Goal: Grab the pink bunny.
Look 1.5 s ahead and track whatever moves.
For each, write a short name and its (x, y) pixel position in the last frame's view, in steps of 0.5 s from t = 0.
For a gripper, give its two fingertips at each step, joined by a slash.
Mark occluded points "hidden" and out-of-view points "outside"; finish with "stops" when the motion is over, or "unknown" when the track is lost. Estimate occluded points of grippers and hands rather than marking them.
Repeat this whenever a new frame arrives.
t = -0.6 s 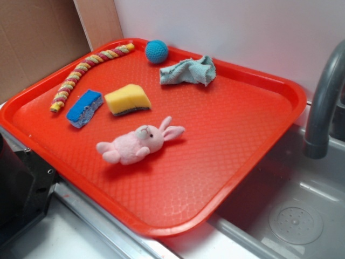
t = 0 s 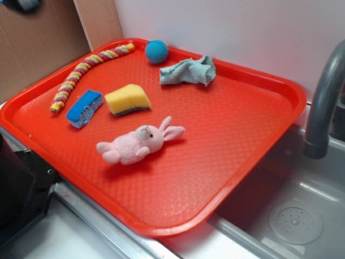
pink plush bunny: (138, 144) (139, 144) (140, 144) (121, 129)
robot's right gripper: (18, 8)/(39, 21) (113, 100)/(121, 129) (139, 137)/(148, 166) (129, 145)/(136, 165)

